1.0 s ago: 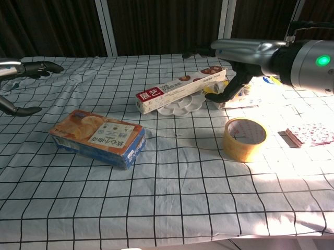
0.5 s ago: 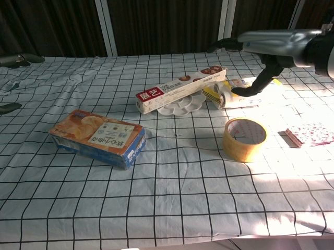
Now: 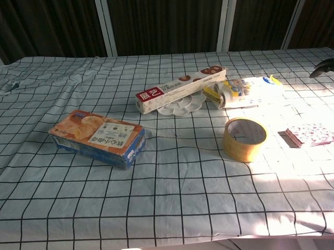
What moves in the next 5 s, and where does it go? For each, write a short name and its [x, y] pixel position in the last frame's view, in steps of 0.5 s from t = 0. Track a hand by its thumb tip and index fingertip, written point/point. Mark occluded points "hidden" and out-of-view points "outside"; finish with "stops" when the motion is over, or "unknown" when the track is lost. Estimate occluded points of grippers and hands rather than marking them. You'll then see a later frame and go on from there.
packet of red-patterned playing cards: [312, 133] [312, 133] [312, 133] [312, 133] [312, 133] [313, 129] [330, 108] [329, 115] stops
right robot hand: [333, 110]/[311, 77] [333, 137]/[320, 114] [332, 142]/[307, 120] [324, 144]/[303, 124] [324, 142]/[304, 124] [323, 136]/[304, 118] [333, 115]/[328, 99] [333, 120]/[324, 93] [333, 138]/[308, 108] [328, 147]/[303, 122] [325, 146]/[306, 126]

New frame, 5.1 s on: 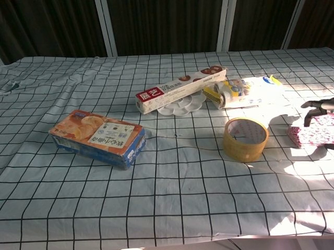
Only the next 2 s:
packet of red-patterned playing cards: [312, 135] [311, 131] [320, 133] [315, 164] [313, 165]
right robot hand: [325, 146]/[306, 126] [323, 141]/[305, 121] [328, 144]/[305, 121] [333, 172]/[307, 148] outside

